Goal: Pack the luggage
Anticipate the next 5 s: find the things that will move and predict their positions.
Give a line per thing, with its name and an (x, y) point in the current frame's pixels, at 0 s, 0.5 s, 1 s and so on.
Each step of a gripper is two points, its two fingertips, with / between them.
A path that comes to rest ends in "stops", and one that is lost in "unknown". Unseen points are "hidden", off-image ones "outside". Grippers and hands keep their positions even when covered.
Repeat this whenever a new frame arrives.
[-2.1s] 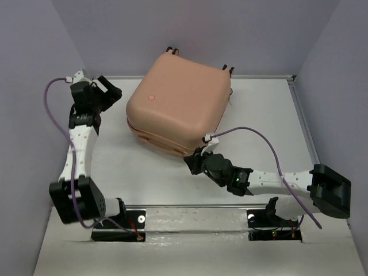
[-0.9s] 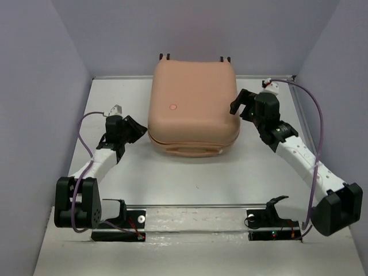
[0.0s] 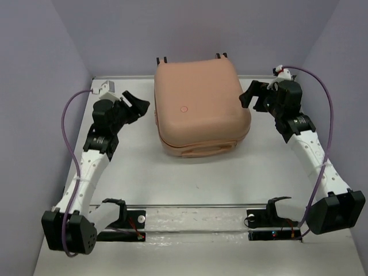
pink hard-shell suitcase: (201, 107) (200, 106) (193, 110) (189, 112) stops
robot's left gripper: (138, 108)/(149, 103) (145, 108)/(155, 100) (150, 145)/(159, 137) (146, 143)/(157, 137) (152, 138)/(162, 136) (157, 155)/(164, 153) (159, 157)/(166, 156) (161, 158)/(168, 157) (166, 162)/(172, 160) (170, 161)/(176, 159) (167, 160)/(173, 157)
robot's right gripper: (240, 96)/(258, 98) (223, 83)/(237, 85) (213, 85)/(225, 83) (198, 81)/(211, 79) (239, 118)/(239, 118) (239, 142)/(245, 142) (233, 137)/(238, 136) (236, 135)/(236, 135) (233, 140)/(233, 140) (199, 163)/(199, 163) (166, 171)/(166, 171)

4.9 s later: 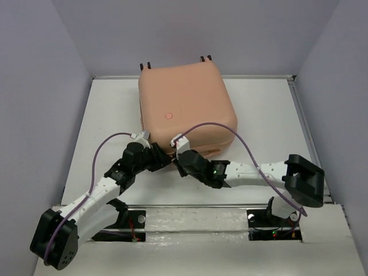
pink hard-shell suitcase: (186, 112) (188, 110) (189, 110) (189, 110) (188, 108) (201, 117) (202, 118) (202, 118) (197, 115) (190, 114) (186, 121)
robot's left gripper: (167, 161)/(174, 159) (164, 152)/(174, 150) (142, 115)/(155, 108) (139, 112)/(152, 104) (138, 112)/(151, 105) (133, 112)/(146, 103) (144, 93)/(154, 81) (151, 81)/(154, 72) (144, 78)/(148, 68) (130, 72)/(135, 60) (120, 105)/(123, 94)
robot's right gripper: (173, 165)/(173, 165) (170, 187)/(170, 187) (191, 169)/(206, 169) (199, 152)/(206, 158) (200, 151)/(201, 153) (226, 161)/(228, 162) (227, 161)/(230, 163) (227, 162)/(230, 163) (226, 159)/(229, 160) (225, 150)/(228, 151) (223, 152)/(230, 153)

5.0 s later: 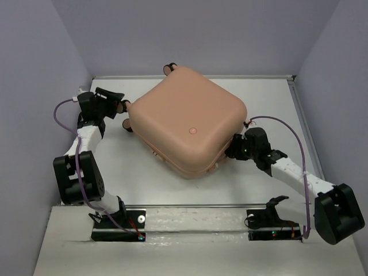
pink hard-shell suitcase: (186, 121) (186, 121) (186, 121) (186, 121) (188, 119) (203, 115) (207, 114) (208, 113) (209, 113) (192, 118) (170, 123)
robot's left gripper: (120, 105)/(123, 94) (118, 102)/(123, 89) (118, 120)/(120, 118) (164, 159)/(164, 159) (178, 171)/(178, 171) (187, 167)/(187, 167) (152, 135)/(163, 129) (151, 89)/(162, 80) (162, 81)/(169, 71) (150, 88)/(153, 81) (108, 127)/(109, 119)
robot's right gripper: (223, 152)/(230, 153) (217, 157)/(219, 156) (209, 168)/(216, 163) (208, 167)/(212, 163) (209, 168)/(209, 168) (192, 174)/(192, 174) (184, 167)/(184, 167) (186, 169)/(186, 169) (186, 171)/(186, 171) (185, 174)/(185, 174) (194, 177)/(194, 177)

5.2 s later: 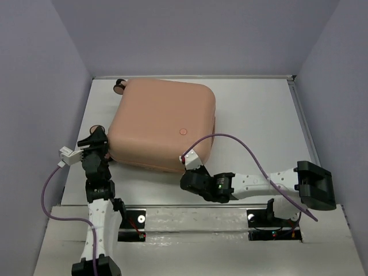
pink hard-shell suitcase: (162, 125) (168, 120) (190, 118) (211, 119) (208, 119) (200, 120) (191, 112) (191, 112) (191, 111) (191, 113) (194, 114)
robot's left gripper: (100, 135)/(101, 127) (113, 137)/(115, 129) (129, 128)/(133, 121) (156, 139)/(160, 134) (149, 135)/(153, 130) (143, 132)/(147, 127) (137, 129)/(140, 123) (136, 126)/(139, 119) (136, 126)/(139, 119) (135, 126)/(139, 119) (140, 127)/(144, 120)
robot's right gripper: (192, 174)/(192, 174) (207, 160)/(207, 160) (177, 165)/(177, 165) (161, 157)/(161, 157) (228, 134)/(240, 135) (230, 124)/(248, 127) (217, 101)/(231, 100) (232, 154)/(237, 154) (226, 151)/(232, 150) (224, 149)/(224, 149) (194, 157)/(194, 157)

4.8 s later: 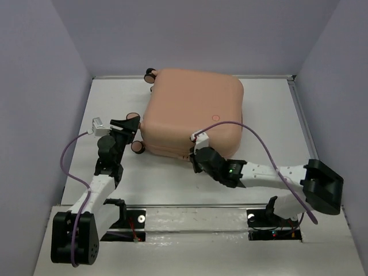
pink hard-shell suitcase: (191, 115) (199, 114) (201, 116) (201, 116) (201, 116) (193, 112) (174, 106) (168, 106) (168, 106) (174, 105) (180, 103)
robot's left gripper: (135, 125)/(139, 117) (145, 130)/(150, 123) (153, 140)/(153, 140) (137, 122)/(153, 119) (152, 119)/(166, 119) (163, 121)/(168, 122) (192, 161)/(196, 162) (150, 128)/(167, 131) (145, 142)/(163, 145) (162, 143)/(173, 145) (191, 145)/(202, 145)
robot's right gripper: (190, 157)/(190, 157) (162, 156)/(162, 156) (158, 156)/(158, 155) (185, 174)/(197, 163) (236, 126)/(255, 129) (228, 98)/(245, 101) (193, 70)/(205, 72) (211, 102)/(223, 97) (206, 153)/(217, 147) (195, 161)/(198, 159) (198, 153)/(206, 147)

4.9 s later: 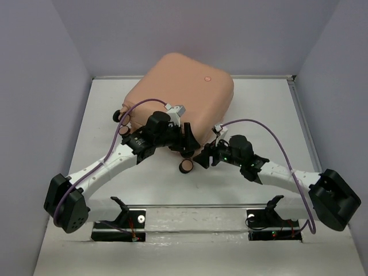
pink hard-shell suitcase: (179, 103) (180, 103) (180, 103) (180, 103) (195, 97) (203, 96) (202, 101) (202, 101) (202, 101) (202, 100) (203, 104)
robot's left gripper: (189, 144)/(200, 146) (192, 145)/(202, 145) (192, 145)/(203, 145) (193, 144)/(203, 145) (218, 133)/(229, 130) (227, 130)/(242, 126) (143, 100)/(161, 101) (135, 128)/(154, 128) (141, 119)/(159, 119) (149, 114)/(159, 115) (156, 129)/(166, 130)
robot's right gripper: (193, 157)/(201, 151) (207, 153)/(215, 148) (199, 152)/(205, 146) (198, 152)/(198, 152) (199, 147)/(199, 147) (192, 137)/(192, 137) (193, 157)/(193, 157) (190, 159)/(190, 159) (188, 161)/(191, 159) (188, 160)/(200, 155) (239, 103)/(257, 108)

